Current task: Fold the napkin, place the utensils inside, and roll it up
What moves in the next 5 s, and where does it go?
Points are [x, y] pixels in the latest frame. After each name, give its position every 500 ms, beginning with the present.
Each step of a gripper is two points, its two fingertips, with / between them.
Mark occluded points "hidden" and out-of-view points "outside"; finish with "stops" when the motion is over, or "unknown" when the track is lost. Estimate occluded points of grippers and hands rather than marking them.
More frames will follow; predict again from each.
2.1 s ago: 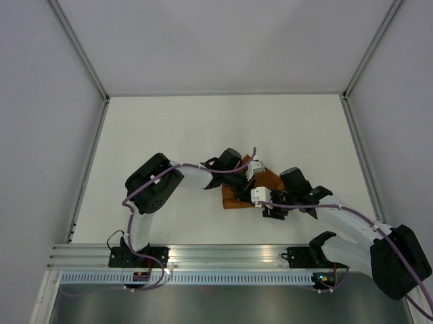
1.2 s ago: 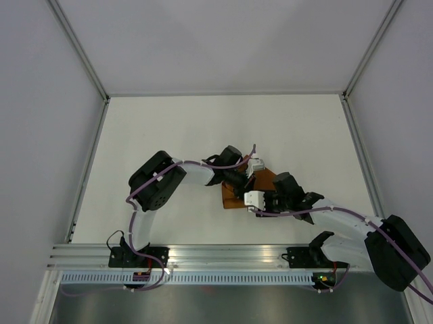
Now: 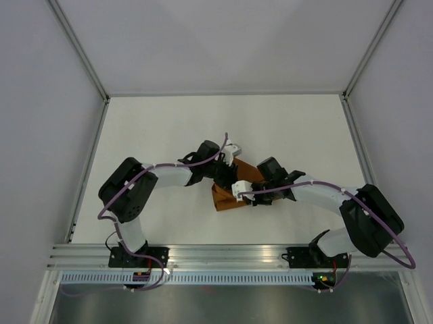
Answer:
brown cloth napkin: [242, 188] [239, 188] [241, 189] [242, 190] [242, 190] [243, 190] [247, 189] [251, 189] stops
robot's left gripper: [235, 182]/[240, 186] [204, 152]/[210, 155] [203, 162]/[210, 167] [241, 191]/[246, 201] [243, 198]/[246, 209] [245, 200]/[246, 203] [249, 199]/[250, 203] [253, 199]/[254, 202] [256, 199]/[257, 201] [258, 201]/[259, 203] [257, 203]/[258, 205]
robot's right gripper: [251, 204]/[251, 200] [248, 203]/[248, 200] [246, 202]/[246, 201] [246, 203]/[246, 202] [246, 202]/[246, 201] [247, 203]/[247, 202] [251, 200]/[251, 197] [262, 173]/[265, 168] [272, 189]/[275, 180] [265, 209]/[266, 198] [260, 209]/[260, 199]

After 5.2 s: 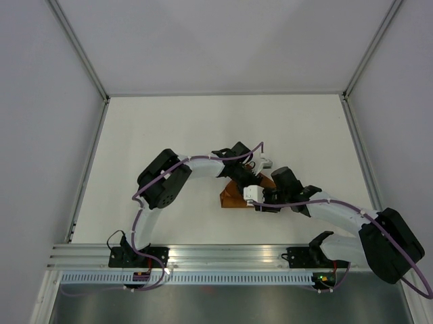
robot's left gripper: [256, 204]/[258, 206] [254, 202]/[255, 204] [232, 175]/[236, 178] [206, 159]/[213, 161] [212, 172]/[219, 177] [239, 192]/[244, 202] [246, 195]/[250, 206] [248, 196]/[250, 202] [252, 197]/[254, 202] [252, 199]/[254, 202] [253, 197]/[254, 198]
robot's right gripper: [259, 207]/[259, 200] [258, 204]/[258, 202] [258, 206]/[257, 203] [255, 204]/[255, 202] [254, 201]/[254, 200] [254, 201]/[254, 200] [254, 201]/[254, 199] [254, 200]/[254, 199] [257, 200]/[257, 198] [260, 176]/[261, 170] [263, 200]/[264, 190]

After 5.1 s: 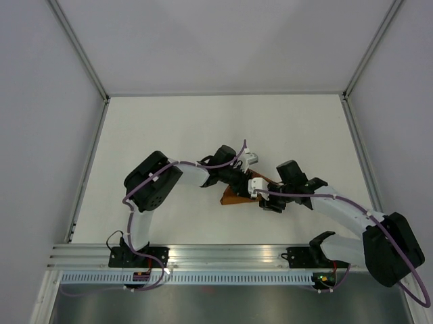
brown cloth napkin: [253, 190] [253, 190] [251, 190] [248, 190] [245, 188] [244, 187] [244, 187] [244, 187] [246, 187] [248, 187] [251, 189]
robot's left gripper: [253, 197]/[254, 198] [253, 197]/[254, 198] [251, 196]/[252, 197] [240, 183]/[244, 185] [218, 171]/[224, 174] [222, 174]/[229, 180] [243, 194]/[247, 205] [245, 190]/[249, 202] [248, 190]/[250, 198] [251, 193]/[252, 197] [254, 194]/[254, 198]
robot's right gripper: [263, 208]/[263, 198] [260, 204]/[260, 193] [258, 197]/[258, 194] [257, 198]/[257, 197] [254, 197]/[253, 196] [252, 194]/[252, 194] [252, 194]/[252, 194] [252, 194]/[252, 194] [252, 194]/[252, 194] [254, 195]/[254, 192] [266, 175]/[268, 169]

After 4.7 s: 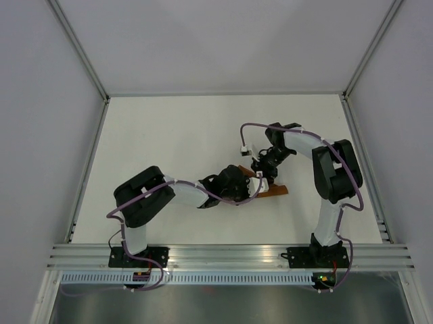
robot's left gripper: [253, 193]/[254, 197] [255, 195]/[255, 198] [253, 201]/[253, 202] [253, 202]/[253, 204] [251, 200]/[252, 202] [234, 178]/[237, 181] [219, 167]/[225, 172] [242, 191]/[246, 201] [249, 191]/[252, 203] [254, 199]/[254, 199] [257, 196]/[257, 196]
robot's right gripper: [259, 189]/[259, 184] [269, 178]/[271, 169] [259, 202]/[260, 190] [256, 208]/[255, 198] [255, 203]/[254, 201] [253, 197]/[253, 195] [252, 198]/[252, 197] [252, 201]/[252, 200] [252, 202]/[252, 201] [255, 202]/[255, 200] [261, 186]/[262, 180]

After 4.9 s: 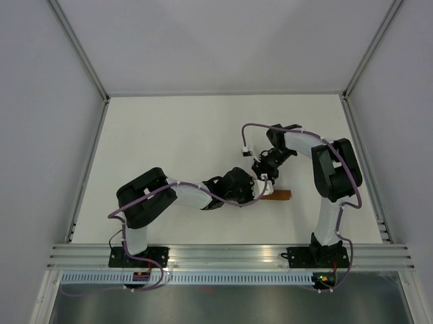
robot's left gripper: [257, 197]/[257, 197] [257, 195]/[257, 195] [257, 194]/[257, 194] [259, 196]/[259, 196] [257, 196]/[257, 198] [246, 190]/[249, 192] [222, 171]/[226, 174] [228, 177]/[233, 183] [249, 191]/[252, 200] [250, 189]/[252, 196] [254, 191]/[255, 195]
robot's right gripper: [259, 191]/[260, 185] [270, 178]/[273, 170] [265, 202]/[266, 190] [260, 201]/[261, 188] [259, 199]/[259, 193] [256, 198]/[256, 192] stops

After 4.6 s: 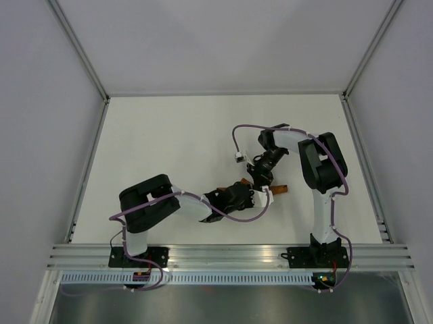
robot's left gripper: [251, 190]/[252, 194] [255, 190]/[256, 194] [256, 190]/[257, 194] [257, 189]/[258, 193] [257, 192]/[258, 194] [257, 195]/[257, 197] [250, 191]/[252, 194] [230, 172]/[234, 175] [205, 159]/[213, 162] [221, 168]/[229, 176] [245, 185]/[250, 196]
robot's right gripper: [256, 195]/[256, 193] [259, 194]/[259, 189] [268, 172]/[271, 164] [275, 190]/[278, 179] [264, 198]/[265, 185] [260, 198]/[260, 190] [259, 195]/[258, 191] [257, 193]/[257, 190] stops

